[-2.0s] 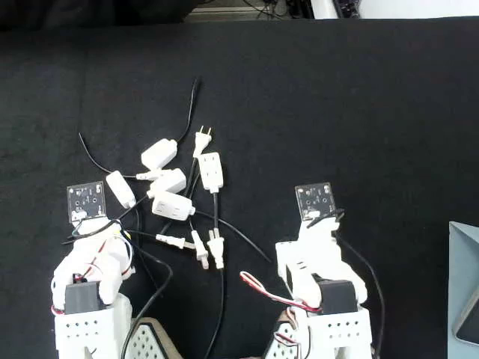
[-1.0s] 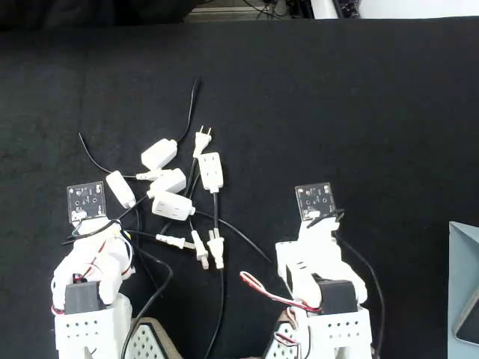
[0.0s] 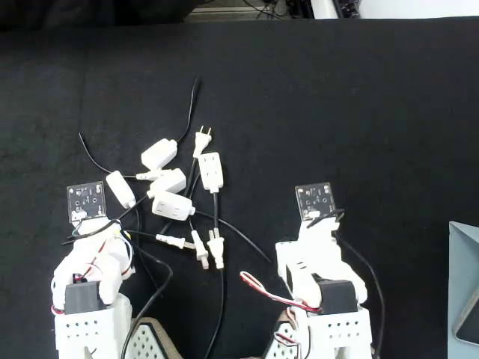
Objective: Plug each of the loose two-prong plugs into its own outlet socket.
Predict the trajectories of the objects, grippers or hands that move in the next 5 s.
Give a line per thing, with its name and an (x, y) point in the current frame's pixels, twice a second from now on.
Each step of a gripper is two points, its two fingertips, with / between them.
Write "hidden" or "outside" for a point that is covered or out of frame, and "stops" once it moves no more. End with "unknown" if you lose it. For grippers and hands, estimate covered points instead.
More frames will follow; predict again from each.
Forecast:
left gripper: (112, 243)/(120, 242) (103, 245)/(111, 244) (88, 250)/(96, 247) stops
right gripper: (298, 243)/(305, 242) (298, 243)/(305, 242) (285, 224)/(292, 221) (253, 219)/(265, 210) (209, 227)/(226, 215) (193, 247)/(213, 235) (192, 248)/(211, 237) (191, 251)/(210, 240) (190, 253)/(209, 242) (191, 251)/(207, 243) (192, 248)/(201, 244)

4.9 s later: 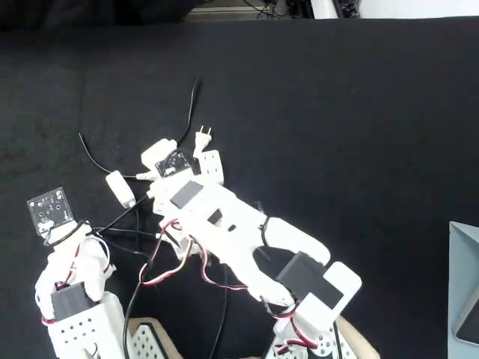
white two-prong plug with black cord: hidden hidden hidden (199, 224) (210, 211) (204, 213) (202, 226) (208, 227) (211, 224) (210, 224) hidden
white outlet socket with black cord: (173, 206) hidden hidden hidden (192, 177) stops
left gripper: (88, 250)/(95, 247) (87, 249)/(94, 246) (86, 249)/(94, 246) (75, 230)/(82, 227) (96, 180)/(101, 179) (142, 155)/(148, 155) (180, 162)/(186, 162) (195, 176)/(200, 178) (185, 177)/(190, 179) (175, 172)/(179, 174) (185, 183)/(190, 186)
right gripper: (192, 249)/(201, 245) (189, 244)/(199, 239) (187, 239)/(196, 234) (196, 228)/(205, 223) (201, 213)/(211, 203) (193, 215)/(203, 204) (195, 228)/(204, 219) (202, 231)/(211, 223) (205, 229)/(214, 221) (203, 230)/(212, 223) (198, 238)/(208, 231)

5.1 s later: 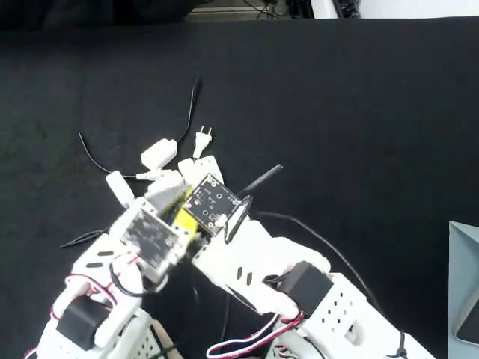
white two-prong plug with black cord: hidden (244, 203) (259, 200) stops
white outlet socket with black cord: (165, 186) (165, 186) (165, 186) (165, 186) (165, 186) (164, 191) (163, 201) (162, 211) (157, 213) (154, 213) (153, 212)
left gripper: (187, 185)/(192, 188) (120, 168)/(127, 169) (136, 182)/(153, 185) (154, 179)/(174, 194) (158, 177)/(177, 193) (157, 182)/(173, 197) (152, 193)/(169, 206) (151, 202)/(168, 213) (142, 198)/(160, 206) (140, 201)/(163, 210) (142, 205)/(165, 217)
right gripper: (197, 240)/(207, 233) (234, 205)/(245, 198) (250, 202)/(262, 196) stops

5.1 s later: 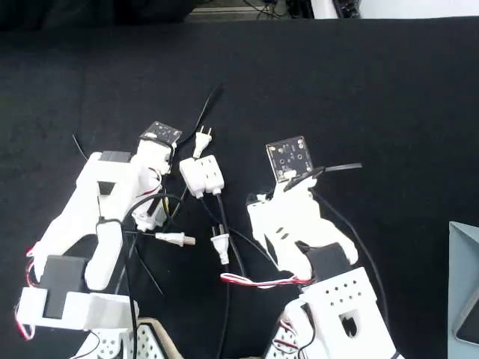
white two-prong plug with black cord: (263, 200) (263, 200) (263, 200) (250, 195) hidden hidden hidden hidden hidden hidden hidden
white outlet socket with black cord: (153, 211) (165, 206) (165, 203) (165, 202) (165, 202) (164, 201) (163, 200) stops
left gripper: (142, 205)/(164, 217) (156, 197)/(174, 212) (155, 197)/(170, 214) (139, 199)/(154, 211) (145, 200)/(160, 213) (145, 198)/(160, 210) (143, 195)/(158, 206) (127, 203)/(144, 209) (107, 213)/(126, 213) (91, 221)/(112, 217) (91, 221)/(112, 217)
right gripper: (254, 202)/(266, 197) (254, 202)/(266, 197) (254, 202)/(266, 197) (242, 198)/(253, 192) (239, 203)/(251, 197) (239, 204)/(250, 198) (239, 204)/(250, 198) (217, 200)/(227, 194) (190, 197)/(199, 189) (167, 194)/(176, 186) (164, 197)/(173, 189)

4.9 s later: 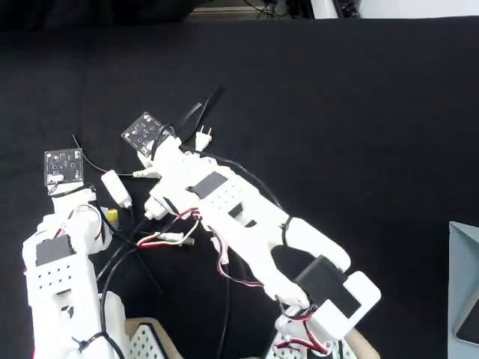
white outlet socket with black cord: (160, 202) (160, 202) (160, 203) (160, 203) (162, 206) (159, 204) (156, 202) (157, 202) (159, 201) (149, 182) (138, 144)
left gripper: (91, 221)/(112, 217) (91, 221)/(112, 217) (92, 222)/(113, 218) (92, 222)/(113, 218) (92, 222)/(113, 218) (112, 211)/(136, 213) (131, 202)/(157, 208) (141, 200)/(170, 210) (147, 198)/(172, 207) (139, 178)/(160, 186) (128, 141)/(149, 147)
right gripper: (164, 197)/(173, 188) (164, 197)/(173, 189) (163, 198)/(172, 190) (162, 199)/(174, 189) (165, 193)/(182, 180) (213, 198)/(231, 188) (252, 202)/(270, 195) stops

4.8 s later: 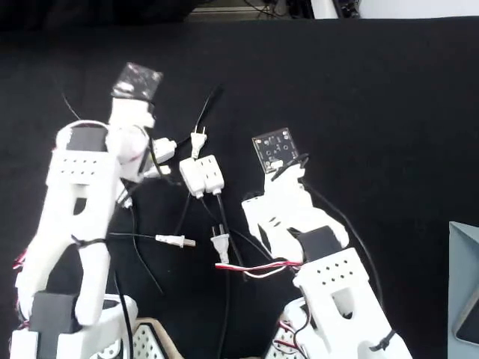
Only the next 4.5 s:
white outlet socket with black cord: (135, 153) (142, 131) (147, 114) (148, 107) stops
left gripper: (125, 150)/(146, 156) (132, 128)/(153, 134) (136, 109)/(157, 114) (136, 99)/(167, 100) (137, 93)/(169, 95) (117, 90)/(148, 91) (55, 154)/(82, 150) (43, 188)/(67, 180) (46, 211)/(67, 199) (49, 233)/(67, 218)
right gripper: (251, 204)/(269, 197) (251, 204)/(269, 197) (251, 204)/(269, 197) (250, 203)/(268, 196) (250, 203)/(268, 196) (249, 205)/(267, 198) (219, 227)/(234, 214) (199, 236)/(212, 222) (183, 241)/(194, 226) (166, 246)/(176, 230)

